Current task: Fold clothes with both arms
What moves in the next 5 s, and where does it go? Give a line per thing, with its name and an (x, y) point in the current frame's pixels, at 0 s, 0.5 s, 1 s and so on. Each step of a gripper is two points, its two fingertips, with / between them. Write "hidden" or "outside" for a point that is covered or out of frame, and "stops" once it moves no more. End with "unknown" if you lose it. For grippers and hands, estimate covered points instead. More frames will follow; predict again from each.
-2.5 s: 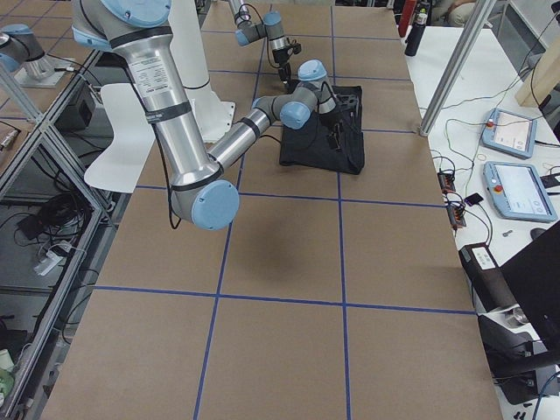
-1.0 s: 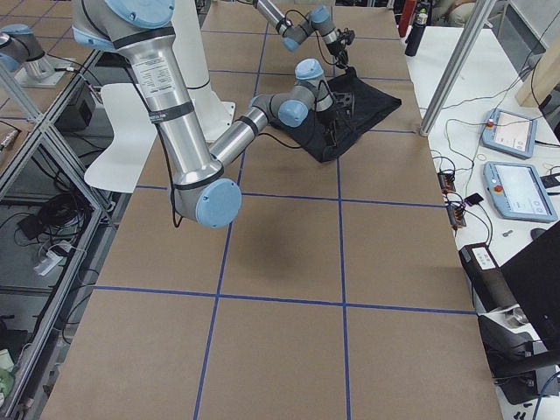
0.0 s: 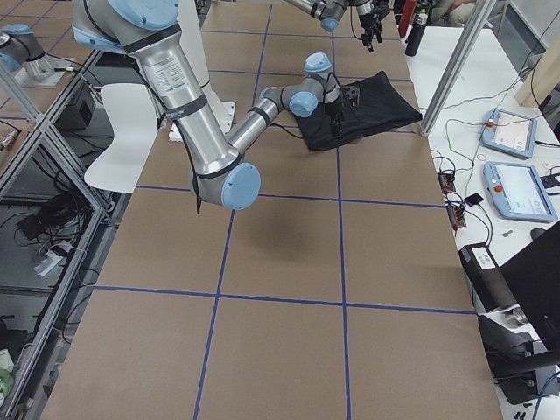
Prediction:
black garment: (356, 112) (356, 112) (356, 112) (356, 112) (356, 112) (356, 112) (344, 115) (328, 119) (323, 123) stops
robot's left gripper: (379, 47)/(372, 55) (371, 45)/(364, 53) (367, 50)/(361, 57) (366, 50)/(360, 57) stops
robot's right gripper: (340, 122)/(338, 139) (356, 117)/(353, 134) (357, 121)/(353, 136) (351, 129)/(347, 141) (349, 130)/(346, 140) (347, 134)/(346, 135) (335, 128)/(335, 129) (300, 126)/(300, 127) (295, 135)/(295, 135) (301, 136)/(301, 140) (303, 123)/(301, 136)

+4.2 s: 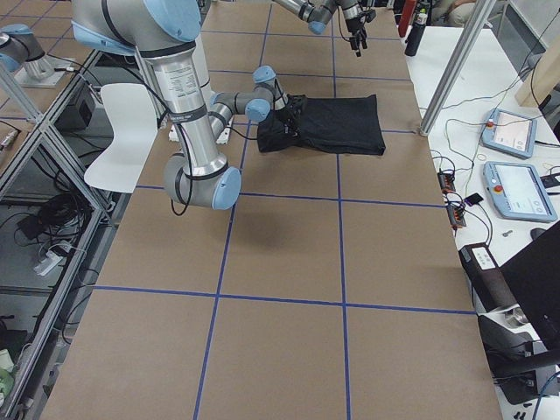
robot's right gripper: (298, 137)/(297, 138) (304, 130)/(302, 139) (298, 126)/(297, 138) (286, 134)/(287, 143) (286, 140)/(289, 147) (289, 150)/(293, 157) (290, 152)/(295, 160) (310, 128)/(314, 138) (328, 133)/(331, 142) (328, 141)/(332, 149) (330, 146)/(334, 154)

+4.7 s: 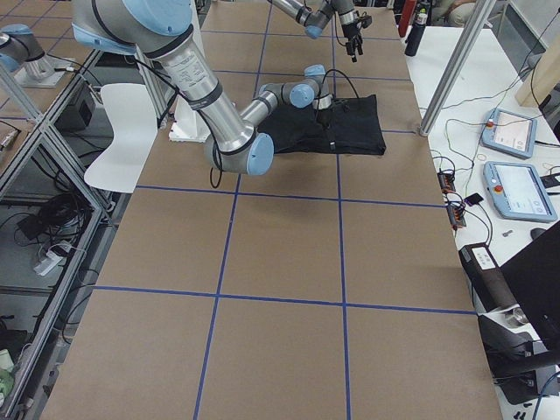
robot's left gripper: (360, 57)/(354, 64) (359, 58)/(353, 64) (359, 58)/(353, 64) (352, 64)/(348, 70) (321, 77)/(319, 81) (287, 82)/(285, 87) (271, 91)/(270, 97) (269, 96)/(268, 100) (265, 98)/(264, 102) stops
robot's right gripper: (329, 141)/(332, 149) (332, 150)/(337, 157) (338, 159)/(343, 168) (335, 132)/(338, 144) (317, 125)/(316, 141) (306, 134)/(305, 151) stops

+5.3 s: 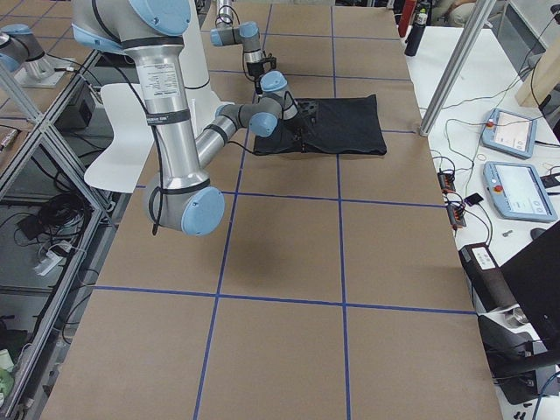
robot's right gripper: (305, 134)/(304, 152) (301, 131)/(298, 148) (283, 124)/(276, 139) (273, 125)/(265, 140) (275, 128)/(268, 141) (277, 132)/(271, 142) (277, 135)/(272, 144) (278, 136)/(274, 144) (277, 141)/(276, 142) (279, 137)/(279, 138) (277, 125)/(277, 126)

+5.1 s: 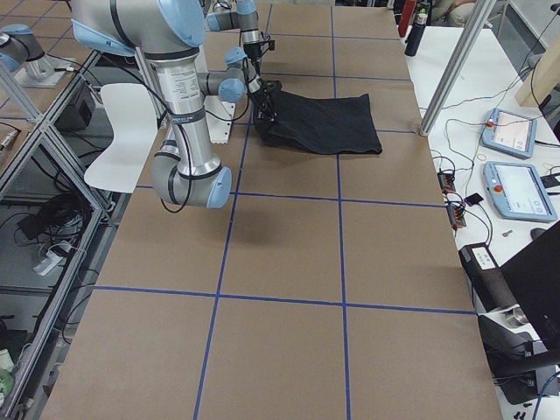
black garment: (318, 123) (309, 119) (306, 118) (314, 122) (321, 125) stops
robot's left gripper: (259, 90)/(259, 91) (253, 72)/(253, 72) (277, 71)/(277, 71) (303, 74)/(303, 74) (322, 77)/(322, 77) (331, 85)/(331, 85) (337, 91)/(337, 92) (338, 95)/(338, 95) (339, 95)/(339, 96) (344, 79)/(342, 87) (345, 70)/(341, 79)
robot's right gripper: (277, 124)/(276, 124) (261, 107)/(261, 108) (283, 101)/(282, 102) (310, 111)/(309, 112) (321, 120)/(321, 120) (329, 123)/(329, 124) (336, 127)/(335, 127) (338, 129)/(338, 129) (341, 129)/(340, 131) (348, 112)/(343, 125) (333, 111)/(329, 124)

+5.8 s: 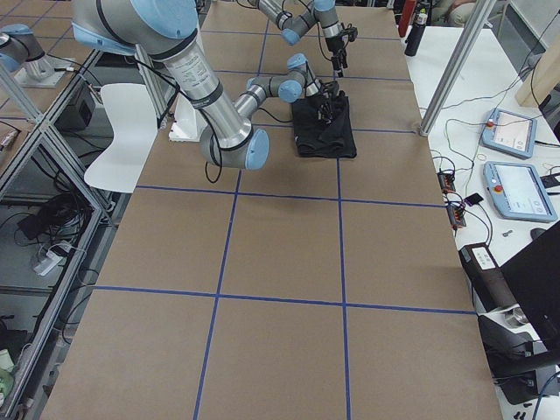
robot's left gripper: (345, 70)/(340, 78) (345, 70)/(340, 79) (345, 70)/(340, 78) (344, 70)/(340, 78) (344, 70)/(340, 78) (345, 69)/(340, 78) (343, 67)/(338, 75) (342, 65)/(338, 73) (343, 55)/(339, 64) (342, 27)/(337, 38) (336, 13)/(333, 25)
robot's right gripper: (334, 127)/(334, 127) (359, 140)/(359, 140) (365, 124)/(365, 126) (347, 110)/(344, 119) (329, 112)/(326, 118) (336, 117)/(335, 120) (355, 116)/(354, 118) (364, 111)/(362, 119) (349, 121)/(349, 134) (335, 157)/(340, 174) (314, 223)/(322, 248)

